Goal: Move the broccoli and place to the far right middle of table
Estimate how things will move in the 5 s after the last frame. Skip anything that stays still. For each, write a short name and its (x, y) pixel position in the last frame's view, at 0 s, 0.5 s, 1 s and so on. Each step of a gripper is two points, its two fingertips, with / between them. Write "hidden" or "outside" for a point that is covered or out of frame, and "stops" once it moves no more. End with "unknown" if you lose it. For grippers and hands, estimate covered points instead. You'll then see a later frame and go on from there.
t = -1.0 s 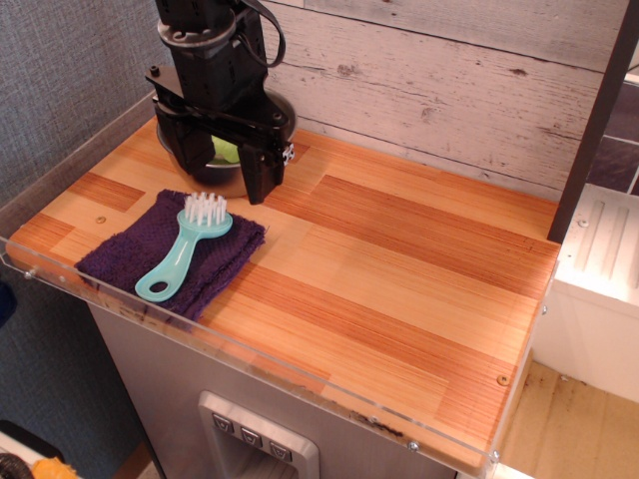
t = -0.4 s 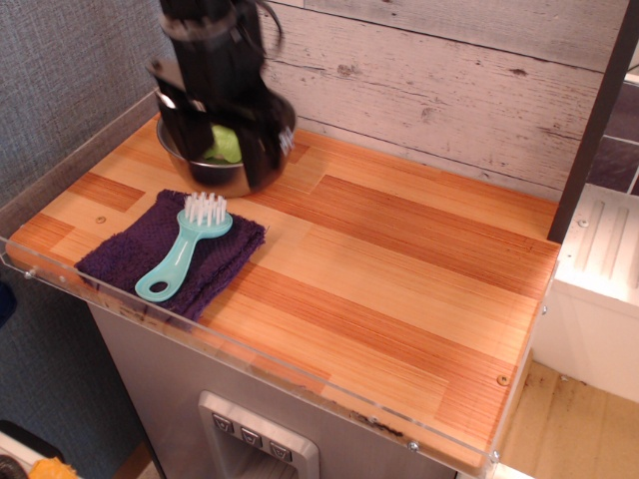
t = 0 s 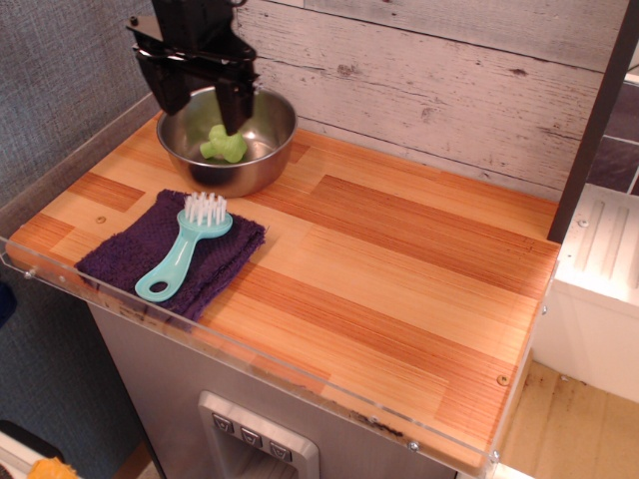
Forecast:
green toy broccoli: (224, 145) (224, 145) (224, 144) (225, 140) (265, 132) (365, 119) (418, 195) (436, 245) (445, 268) (430, 257) (423, 252)
black robot gripper: (171, 114)/(232, 135) (185, 129)/(241, 145) (199, 146)/(254, 162) (204, 149)/(252, 162) (247, 146)/(292, 160) (347, 136)/(392, 157) (395, 214)/(449, 237) (408, 263)/(464, 283) (401, 279)/(469, 308) (367, 202)/(446, 229) (308, 178)/(386, 201)

